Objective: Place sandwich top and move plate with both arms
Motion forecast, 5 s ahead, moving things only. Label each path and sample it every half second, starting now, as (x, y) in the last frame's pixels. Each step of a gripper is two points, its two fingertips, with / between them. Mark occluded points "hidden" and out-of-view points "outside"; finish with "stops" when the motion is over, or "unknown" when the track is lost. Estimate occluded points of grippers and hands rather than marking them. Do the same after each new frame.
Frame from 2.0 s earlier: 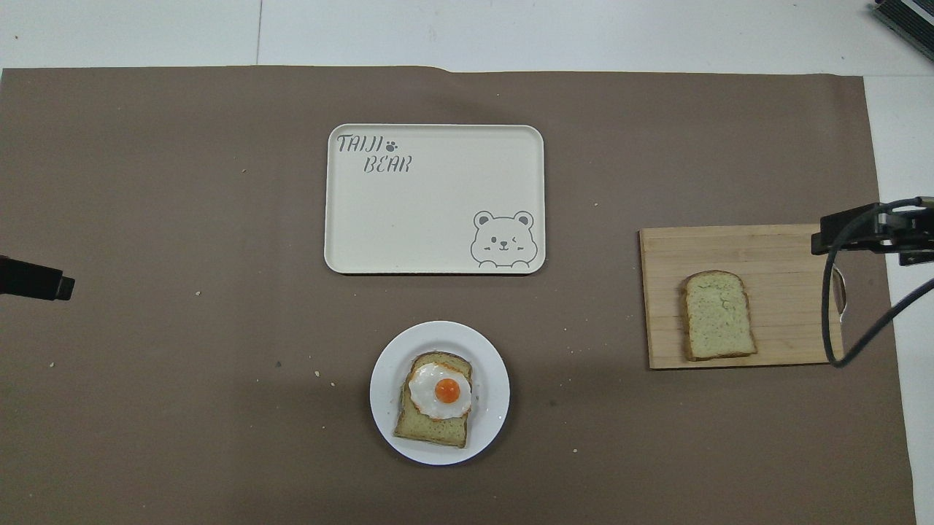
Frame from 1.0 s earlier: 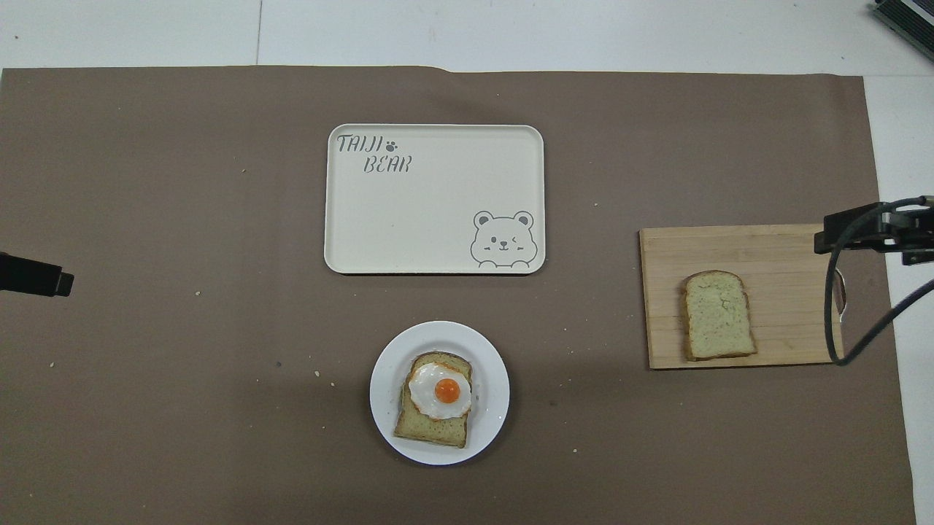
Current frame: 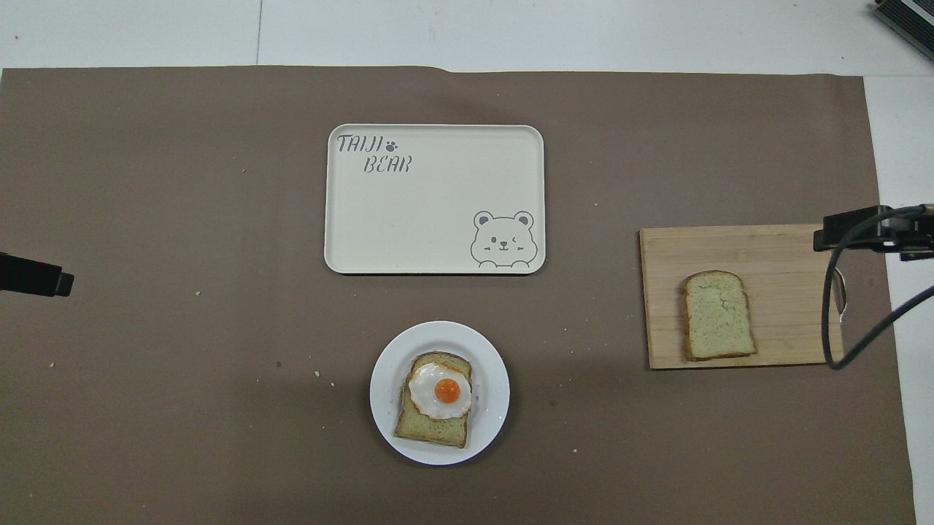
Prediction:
robot's right gripper: (905, 255)/(824, 247) (836, 255)/(770, 246) (806, 251)/(746, 246) (783, 269)/(731, 268) (767, 283)/(720, 285) (763, 294)/(717, 296) (742, 297)/(722, 298) (737, 297)/(731, 297) (737, 293)/(732, 293) (748, 276)/(742, 277) (748, 284)/(743, 285)

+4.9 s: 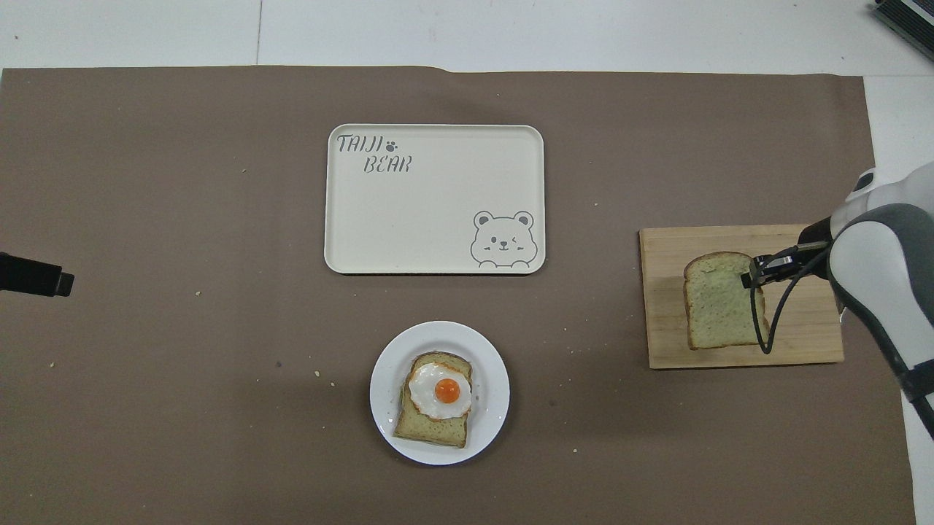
plain top bread slice: (724, 300) (688, 314) (631, 328) (612, 332) (475, 377) (446, 393) (432, 401) (435, 394) stops
robot's right gripper: (752, 282)/(746, 283) (709, 292)/(704, 293) (637, 308)/(631, 309) (549, 332)/(542, 332) (484, 362)/(477, 362) (461, 378)/(454, 379) (462, 378)/(455, 378) (477, 368)/(450, 368) (524, 322)/(470, 326) (574, 284)/(517, 289) (626, 265)/(566, 264)

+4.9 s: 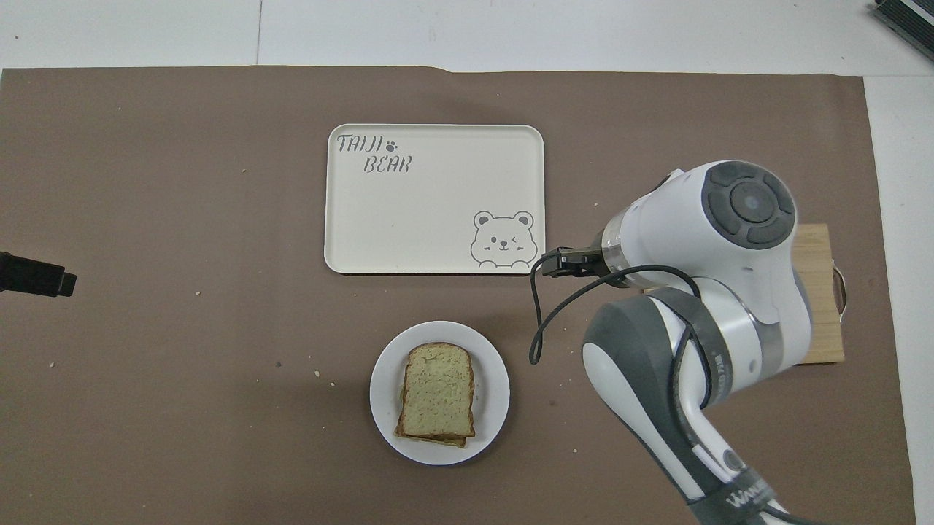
robot's left gripper: (64, 284)/outside (84, 280)/(4, 269) (127, 274)/(65, 268) (195, 276)/(144, 273) (236, 286)/(190, 285) (285, 279)/(254, 283) (318, 298)/(303, 301) (336, 318)/(327, 318) (350, 337)/(345, 335) (368, 353)/(363, 351) (372, 359)/(366, 357)
robot's right gripper: (618, 268)/(559, 269) (694, 266)/(628, 260) (766, 260)/(693, 251) (852, 252)/(771, 246) (909, 258)/(824, 258) (920, 263)/(834, 261) (929, 263)/(843, 260) (924, 263)/(838, 260) (924, 263)/(838, 260) (922, 263)/(836, 260) (914, 263)/(829, 261)

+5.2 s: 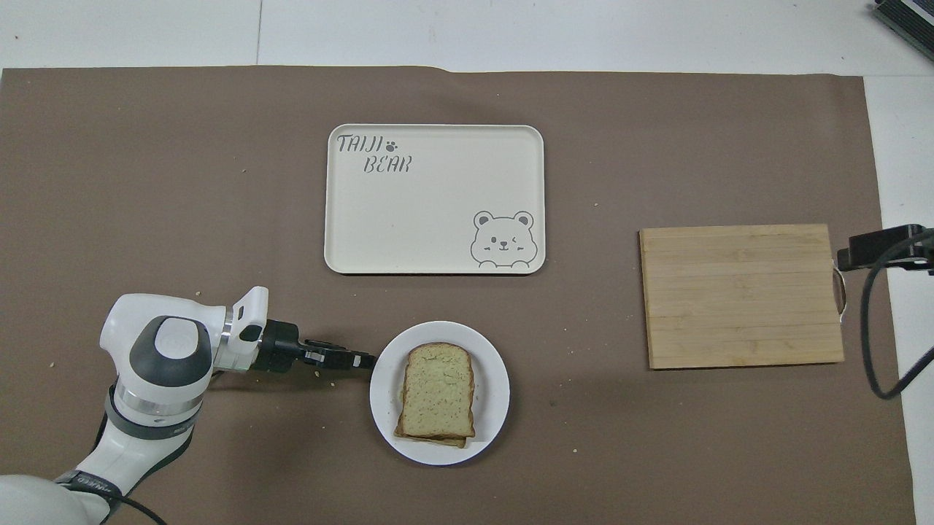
plain top bread slice: (436, 391) (436, 391) (436, 391) (436, 391) (436, 378) (434, 350) (427, 243) (422, 183) (425, 175) (438, 191) (444, 193)
round white plate: (439, 392) (439, 392) (439, 392) (439, 394) (439, 380) (435, 350) (427, 246) (423, 187) (423, 179) (435, 196) (443, 197)
bread slice with fried egg: (435, 400) (435, 400) (435, 400) (435, 401) (435, 387) (432, 359) (426, 254) (423, 196) (425, 188) (436, 203) (443, 204)
robot's left gripper: (372, 360)/(367, 357) (378, 371)/(373, 368) (382, 378)/(379, 377) (381, 379)/(380, 379) (378, 367)/(377, 367) (369, 310)/(369, 310) (361, 246)/(361, 246) (357, 190)/(357, 191) (362, 183)/(361, 184) (379, 194)/(378, 195) (387, 196)/(382, 197)

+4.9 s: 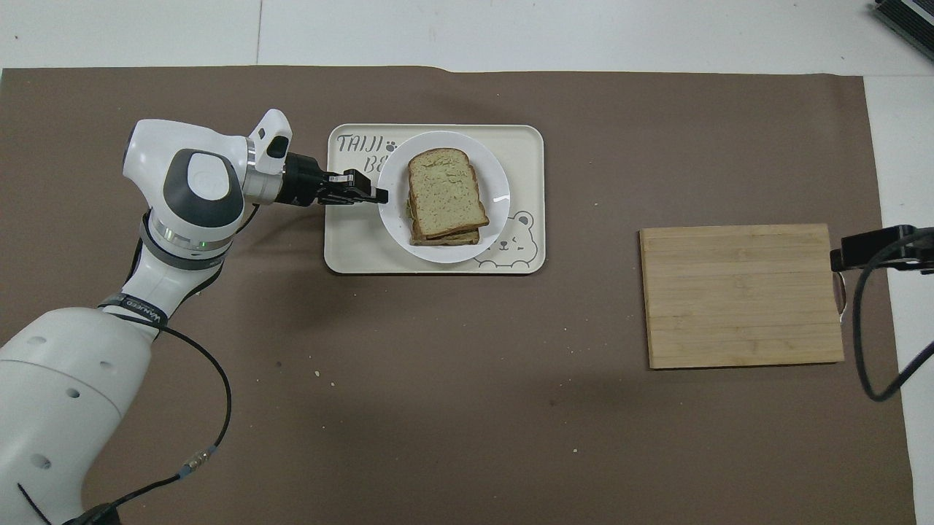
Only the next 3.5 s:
robot's left gripper: (386, 195)/(385, 196) (375, 190)/(363, 193) (322, 176)/(291, 176) (207, 191)/(138, 179) (75, 259)/outside (32, 283)/outside (49, 268)/outside (68, 281)/outside

